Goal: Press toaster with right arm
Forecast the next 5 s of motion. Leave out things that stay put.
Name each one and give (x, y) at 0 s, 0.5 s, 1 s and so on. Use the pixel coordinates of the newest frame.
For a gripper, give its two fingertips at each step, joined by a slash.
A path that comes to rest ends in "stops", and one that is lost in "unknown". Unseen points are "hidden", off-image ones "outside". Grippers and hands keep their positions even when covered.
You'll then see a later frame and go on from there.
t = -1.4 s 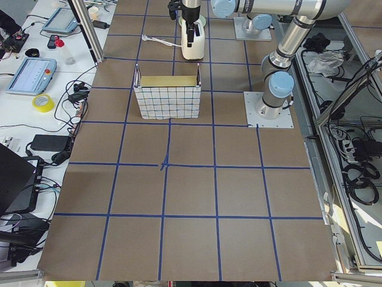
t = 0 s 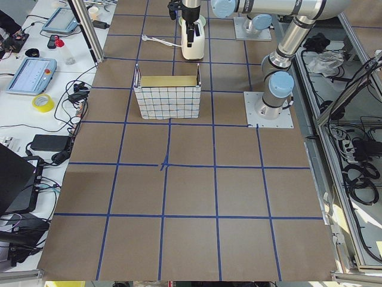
robot's right gripper: outside outside outside outside outside outside outside (192, 10)/(192, 10) (193, 14)/(193, 14) (192, 15)/(192, 15) (192, 18)/(192, 18)

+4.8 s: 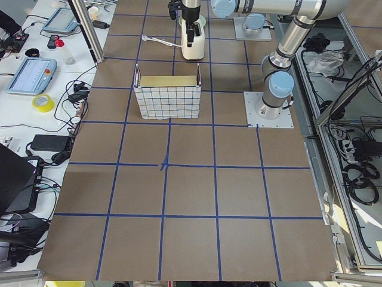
robot's right gripper: (192, 17)/(192, 17) (192, 20)/(192, 20) (191, 21)/(191, 21) (191, 22)/(191, 22) (191, 22)/(191, 22) (190, 20)/(190, 19) (189, 13)/(192, 10) outside outside outside outside

